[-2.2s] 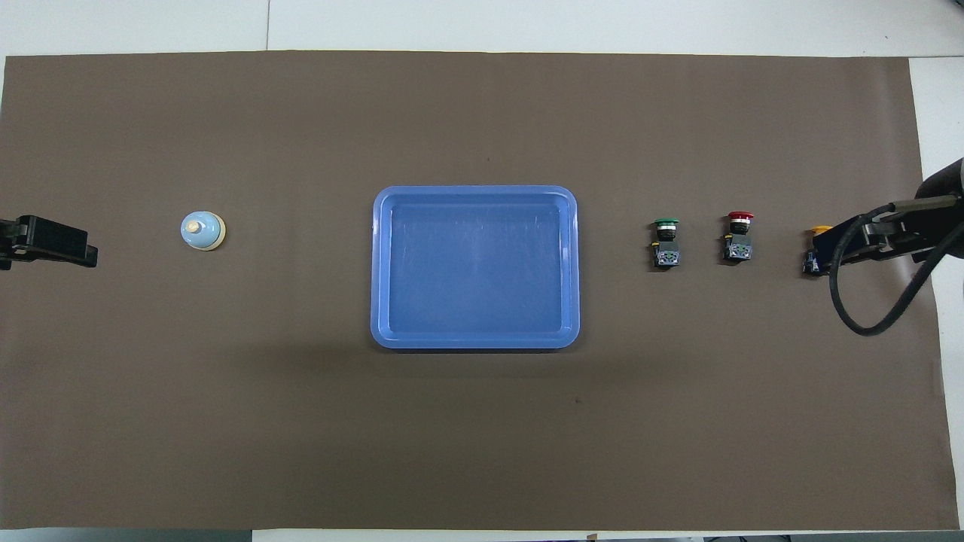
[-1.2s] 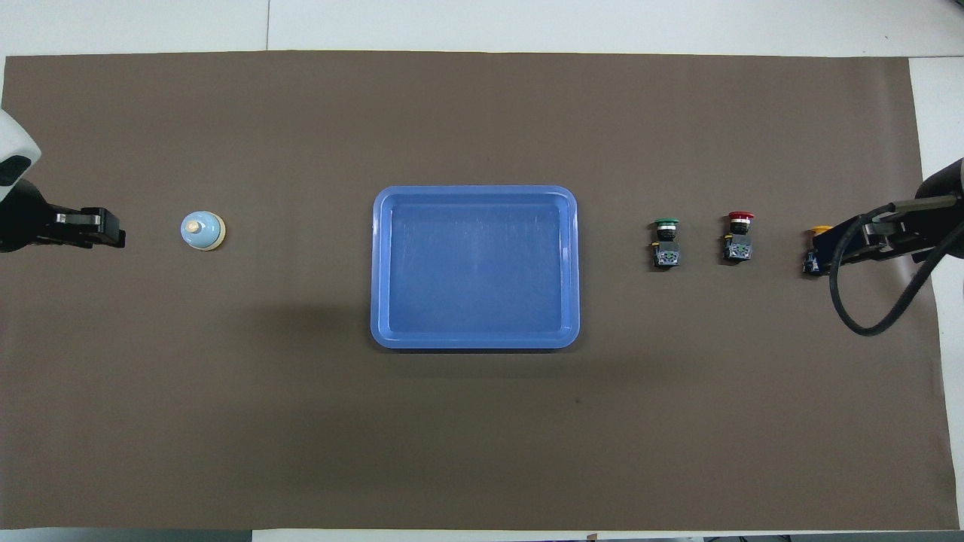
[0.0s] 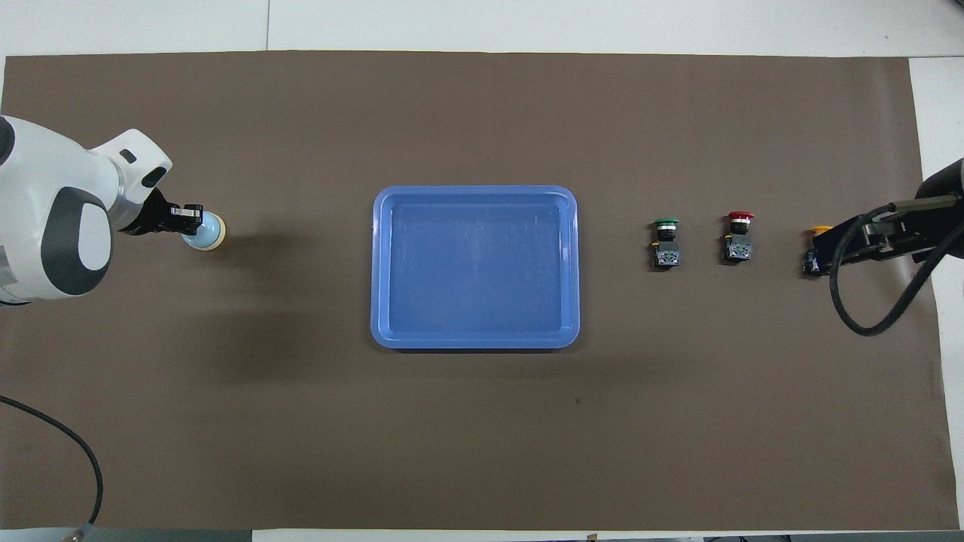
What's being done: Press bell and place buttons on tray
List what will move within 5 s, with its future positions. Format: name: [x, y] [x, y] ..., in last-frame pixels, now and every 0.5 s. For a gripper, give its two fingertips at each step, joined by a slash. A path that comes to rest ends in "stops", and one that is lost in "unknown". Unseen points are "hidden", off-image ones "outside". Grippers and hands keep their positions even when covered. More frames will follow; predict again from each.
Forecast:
robot's left gripper: [190, 225]/[189, 225] [190, 230]/[189, 230] [145, 226]/[100, 229] [97, 246]/[18, 249] [105, 258]/[26, 261] stops
robot's right gripper: [914, 253]/[825, 262] [914, 253]/[825, 262] [914, 253]/[825, 262] [914, 253]/[825, 262] [916, 253]/[827, 262] [874, 252]/[792, 260] [813, 253]/[744, 261] [735, 233]/[677, 237] [705, 239]/[652, 239] [687, 242]/[636, 242] [674, 242]/[646, 241]

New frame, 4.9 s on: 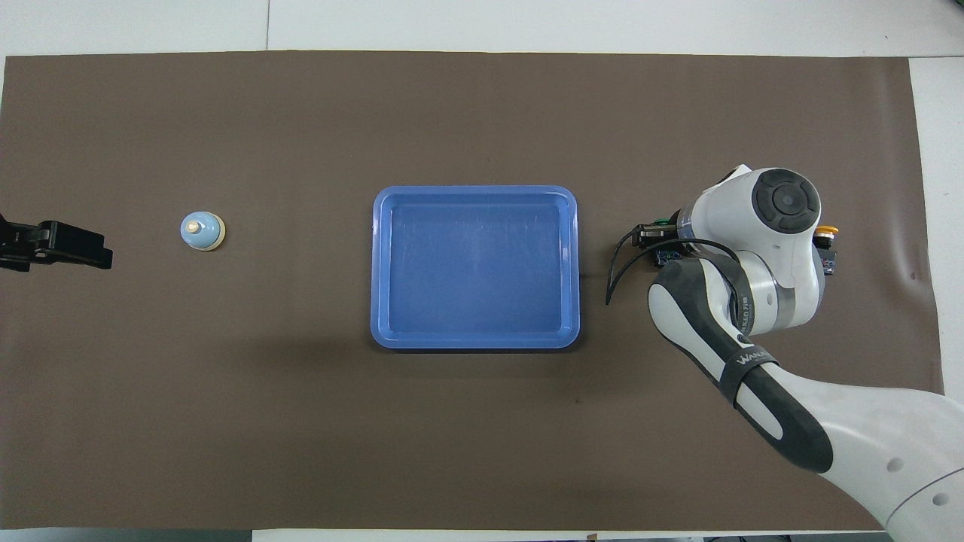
green push button: [666, 244] hidden hidden hidden hidden hidden hidden [536, 274] stops
robot's right gripper: [681, 241]/[641, 241] [671, 241]/[649, 240] [650, 228]/[625, 229] [553, 263]/[527, 264] [541, 265]/[518, 266] [543, 268]/[521, 270] [557, 270]/[513, 269] [620, 239]/[562, 231] [750, 214]/[688, 205] [769, 227]/[712, 220] [762, 233]/[709, 225]

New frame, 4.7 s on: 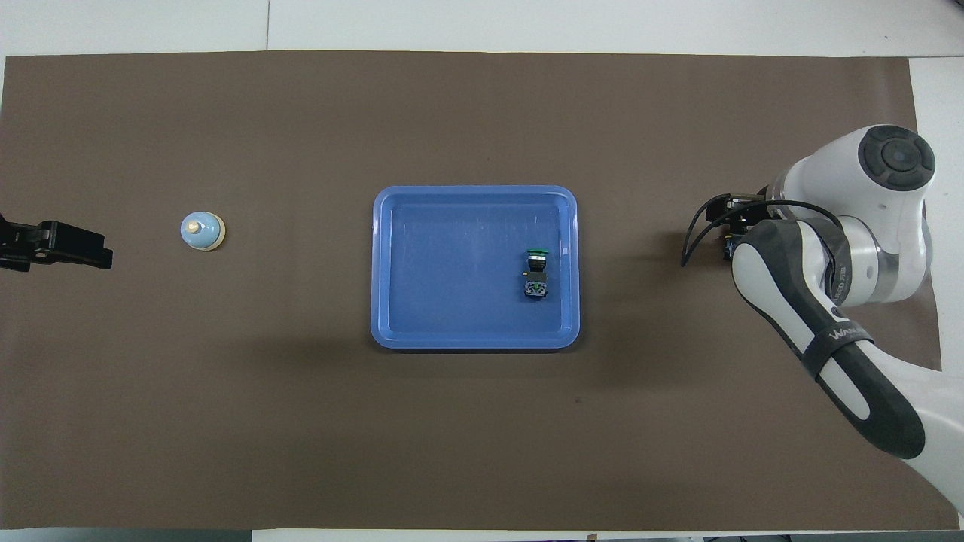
red push button: [738, 236] [738, 236] [738, 236] hidden hidden hidden hidden hidden hidden hidden [476, 275]
robot's right gripper: [772, 229]/[717, 221] [757, 235]/[707, 228] [740, 234]/[717, 231] [721, 221]/[696, 219] [601, 232]/[575, 229] [499, 272]/[474, 268] [489, 261]/[466, 257] [486, 267]/[463, 264] [496, 275]/[459, 270] [581, 239]/[523, 226] [746, 206]/[682, 197]

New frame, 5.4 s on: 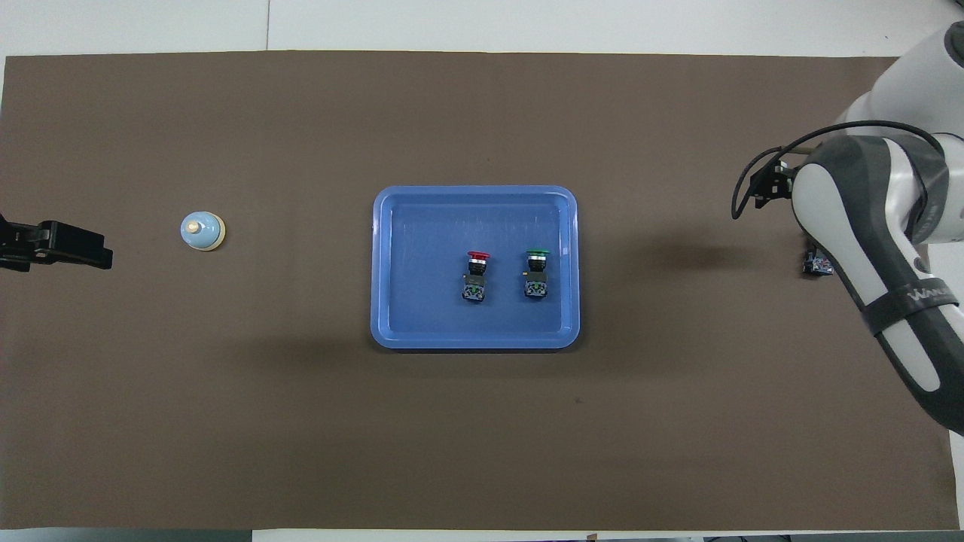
yellow push button: [821, 251] [821, 251] [821, 251] [822, 251] [805, 239] [774, 218] hidden hidden hidden hidden [423, 294]
robot's right gripper: [833, 211]/[770, 203] [864, 244]/[807, 236] [849, 255]/[795, 246] [842, 258]/[804, 254] [823, 252]/[799, 250] [747, 222]/[721, 221] [582, 252]/[555, 249] [468, 278]/[444, 273] [435, 305]/[412, 303] [439, 301]/[411, 297] [502, 277]/[446, 261]

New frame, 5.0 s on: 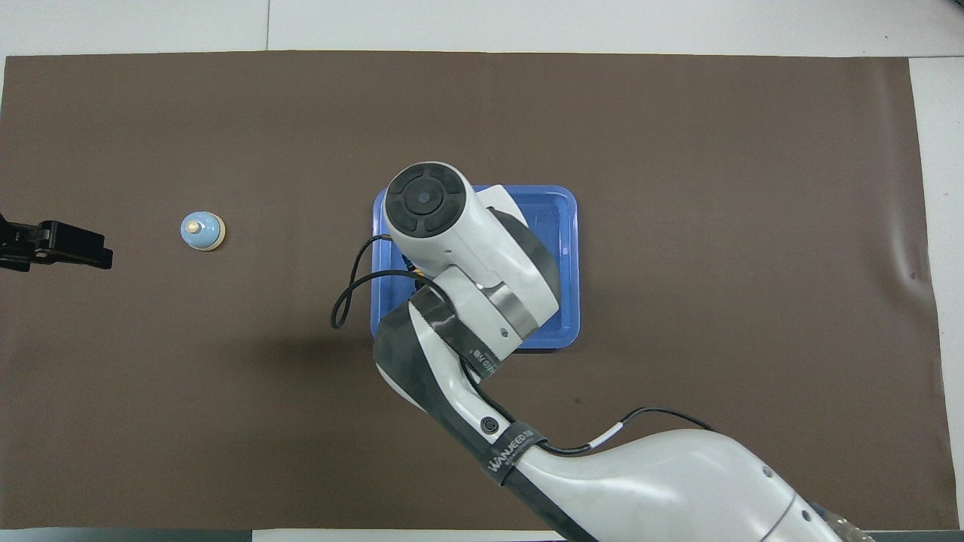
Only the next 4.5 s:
robot's left gripper: [102, 259]/[23, 262] [102, 259]/[23, 262] [103, 257]/[24, 260] [136, 217]/[125, 217] [174, 208]/[173, 208] [180, 217]/[180, 217] [191, 217]/[191, 217] [186, 216]/[185, 216] [139, 222]/[93, 224] [110, 249]/[32, 252]
robot's right gripper: [492, 282]/[436, 268] [658, 219]/[590, 208] [781, 202]/[706, 203] [902, 247]/[814, 251] [915, 261]/[827, 263] stops

